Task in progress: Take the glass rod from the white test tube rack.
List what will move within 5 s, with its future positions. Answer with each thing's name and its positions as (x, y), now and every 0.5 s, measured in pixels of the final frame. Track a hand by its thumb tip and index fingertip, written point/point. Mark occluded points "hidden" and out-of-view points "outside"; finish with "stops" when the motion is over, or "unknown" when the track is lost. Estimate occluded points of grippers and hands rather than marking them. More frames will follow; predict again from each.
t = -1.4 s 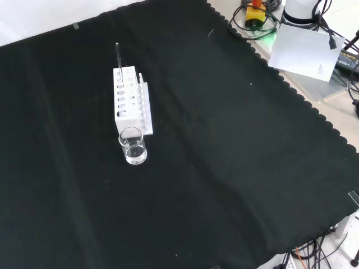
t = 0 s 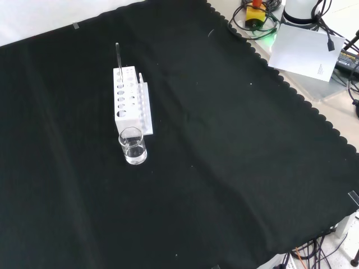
white robot hand: outside outside outside outside (90, 13)/(119, 16) (97, 31)/(121, 32) (103, 46)/(122, 45) (104, 50)/(122, 49) (107, 54)/(122, 53) (112, 57)/(123, 56) (113, 54)/(122, 55)

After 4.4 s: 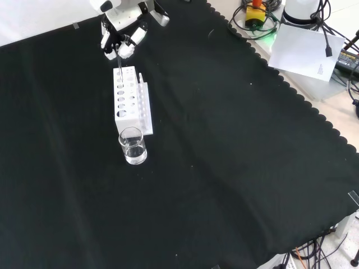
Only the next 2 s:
glass rod: (121, 73) (121, 75) (118, 64) (120, 42) (127, 33)
white robot hand: (112, 57)/(123, 55) (114, 57)/(123, 57) (110, 44)/(119, 45) (112, 16)/(121, 18) outside

